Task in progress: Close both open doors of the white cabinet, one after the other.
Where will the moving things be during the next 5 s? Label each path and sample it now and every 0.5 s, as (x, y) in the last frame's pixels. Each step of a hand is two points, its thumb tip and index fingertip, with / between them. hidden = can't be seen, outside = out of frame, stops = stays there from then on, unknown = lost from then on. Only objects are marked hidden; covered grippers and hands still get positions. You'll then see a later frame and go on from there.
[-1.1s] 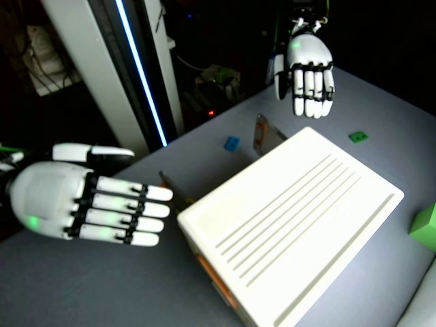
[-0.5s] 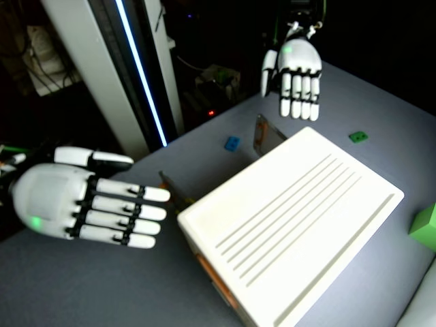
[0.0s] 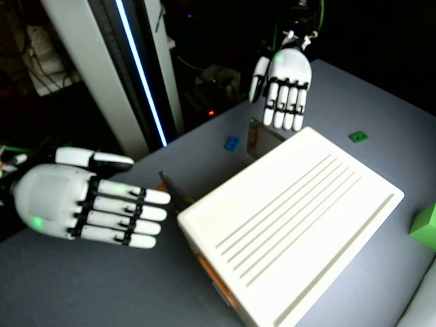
translucent cabinet door with orange handle: (267, 144) (264, 148) (260, 153) hidden hidden hidden hidden hidden hidden hidden hidden
translucent cabinet door with orange handle: (177, 200) (177, 200) (177, 200) (177, 200) (177, 200) (177, 200) (177, 200) (186, 195) (193, 191) hidden hidden
left robot hand: (133, 163)/(170, 198) (133, 163)/(170, 200) (133, 163)/(170, 200) (133, 162)/(169, 200) (132, 163)/(168, 201) (130, 164)/(165, 200) (133, 161)/(169, 195) (143, 157)/(181, 186) (153, 154)/(193, 179) (161, 151)/(204, 174) (170, 148)/(214, 169)
right robot hand: (252, 102)/(267, 125) (248, 106)/(260, 129) (243, 109)/(253, 132) (237, 114)/(244, 141) (236, 111)/(241, 136) (255, 103)/(272, 125) (275, 95)/(304, 112) (279, 94)/(311, 109) stops

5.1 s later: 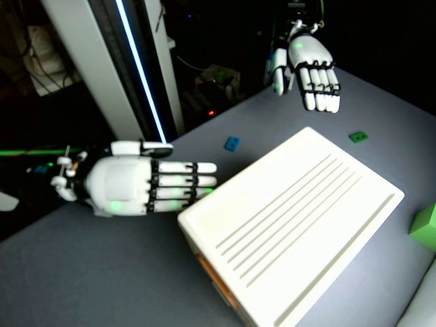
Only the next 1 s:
left robot hand: (172, 148)/(216, 168) (155, 143)/(198, 168) (129, 127)/(173, 149)
right robot hand: (280, 94)/(311, 110) (279, 93)/(312, 106) (291, 84)/(332, 89)

